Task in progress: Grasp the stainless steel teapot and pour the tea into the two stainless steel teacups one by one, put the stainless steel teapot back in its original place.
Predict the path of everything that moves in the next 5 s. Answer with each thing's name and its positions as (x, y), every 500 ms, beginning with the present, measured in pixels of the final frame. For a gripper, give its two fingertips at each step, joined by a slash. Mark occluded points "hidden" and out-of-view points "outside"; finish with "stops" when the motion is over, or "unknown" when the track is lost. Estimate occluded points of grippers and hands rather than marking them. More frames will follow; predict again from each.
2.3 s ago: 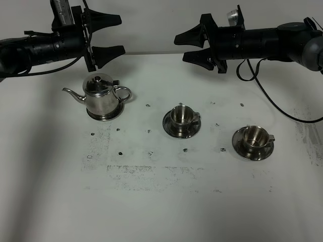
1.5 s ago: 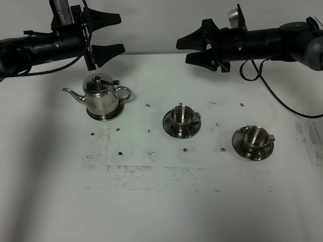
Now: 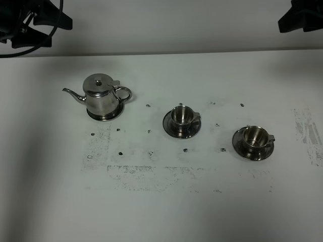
left gripper: (72, 24)/(51, 42) (69, 27)/(47, 43) (68, 25)/(46, 42) (66, 21)/(44, 36) (65, 18)/(43, 33) (65, 18)/(43, 33) (65, 19)/(43, 33) (65, 19)/(43, 32) (68, 18)/(47, 30) (146, 32)/(127, 33) (169, 31)/(157, 50)
right gripper: (279, 26)/(304, 27) (318, 100)/(322, 105) outside outside outside outside outside outside outside outside outside

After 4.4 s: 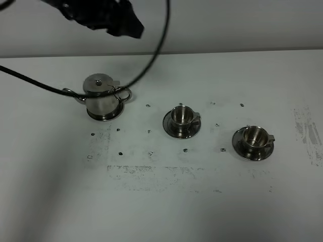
left gripper: (142, 33)/(123, 31) (172, 29)/(160, 49) (148, 47)/(137, 61) (133, 64)/(124, 75) (131, 77)/(122, 87) (131, 83)/(121, 93) (131, 87)/(120, 95) (131, 90)/(119, 97) (132, 93)/(119, 99) (129, 97)/(116, 102) (123, 101)/(110, 106)

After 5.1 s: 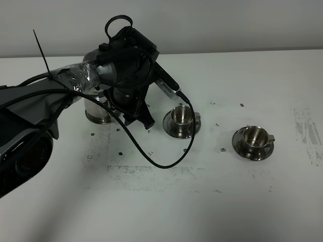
left gripper: (121, 102)/(108, 106) (119, 102)/(106, 106) (122, 101)/(109, 104) (131, 88)/(116, 90) (130, 113)/(115, 107) (136, 114)/(118, 109) (132, 121)/(113, 115) (127, 120)/(107, 116) (116, 123)/(98, 117) (102, 130)/(85, 124) (87, 132)/(71, 126)

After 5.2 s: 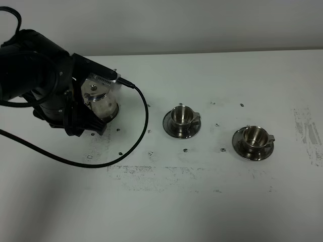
left gripper: (82, 131)/(66, 125) (73, 128)/(54, 120) (82, 116)/(65, 112) (86, 115)/(71, 111) (90, 113)/(77, 110) (91, 113)/(79, 109) (90, 114)/(81, 111) (89, 115)/(85, 113) (90, 118)/(87, 116) (90, 120)/(87, 119) (88, 120)/(85, 119)

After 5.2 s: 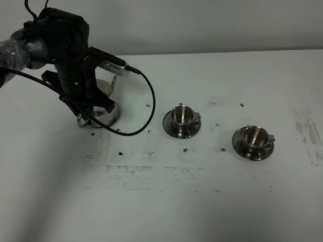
stainless steel teapot: (99, 104) (118, 71) (144, 75) (168, 78) (191, 81) (205, 88) (219, 93) (224, 93) (228, 94) (227, 94) (224, 94)
left gripper: (87, 120)/(84, 118) (100, 86)/(97, 84) (121, 82)/(119, 79) (145, 81)/(144, 78) (169, 81)/(169, 78) (183, 86)/(185, 83) (197, 90)/(198, 87) (201, 90)/(203, 87) (205, 90)/(207, 87) stops

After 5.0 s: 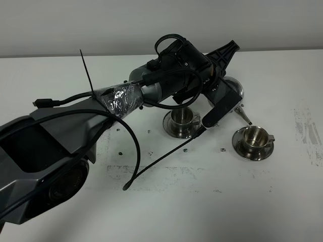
stainless steel teapot: (224, 94) (226, 94) (229, 94) (231, 93) (233, 91) (234, 91) (233, 91) (231, 90) (231, 88) (232, 87) (232, 86)
left gripper: (204, 88)/(207, 86) (207, 87)/(209, 85) (209, 87)/(212, 84) (211, 85)/(214, 83) (213, 84)/(216, 82) (213, 85)/(216, 82) (213, 84)/(216, 82) (212, 83)/(214, 81) stops

